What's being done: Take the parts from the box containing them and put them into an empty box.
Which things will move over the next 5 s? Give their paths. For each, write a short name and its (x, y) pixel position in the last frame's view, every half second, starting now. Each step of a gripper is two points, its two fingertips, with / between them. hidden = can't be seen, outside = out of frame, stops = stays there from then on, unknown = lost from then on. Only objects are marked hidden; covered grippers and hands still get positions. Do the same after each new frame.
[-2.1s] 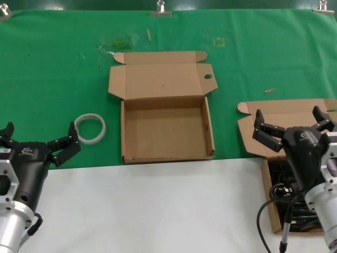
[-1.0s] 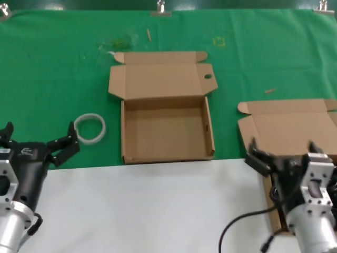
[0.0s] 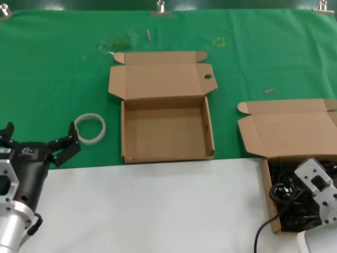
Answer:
bundled black power cable: (302, 191) (302, 191) (302, 191) (302, 191) (302, 191) (301, 190) (299, 186) (299, 183) (300, 177) (302, 172) (266, 150)
robot's right gripper: (313, 194)/outside outside outside outside (324, 194)/outside (312, 193)/(335, 149) (311, 191)/(331, 154) (313, 188)/(328, 160) (315, 182)/(321, 172) (316, 178)/(318, 175) (315, 163)/(317, 160)

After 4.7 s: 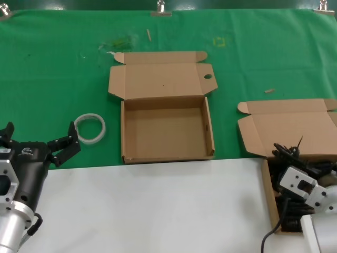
bundled black power cable: (304, 170) (240, 137) (176, 105) (159, 104) (160, 110) (170, 115) (178, 120) (176, 122) (183, 129) stops
robot's right gripper: (318, 175)/(320, 173) (303, 151)/(305, 148) (185, 97)/(188, 94) (159, 109)/(162, 107) (159, 114)/(162, 111) (171, 119)/(173, 117) (178, 126)/(181, 123) (178, 126)/(181, 123) (175, 130)/(185, 120) (180, 123)/(206, 106) (194, 112)/(239, 95)

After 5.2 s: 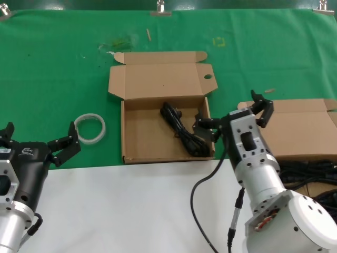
robot's right gripper: (201, 108)/(251, 93) (220, 102)/(274, 94) (237, 103)/(292, 100) (250, 110)/(304, 111) stops

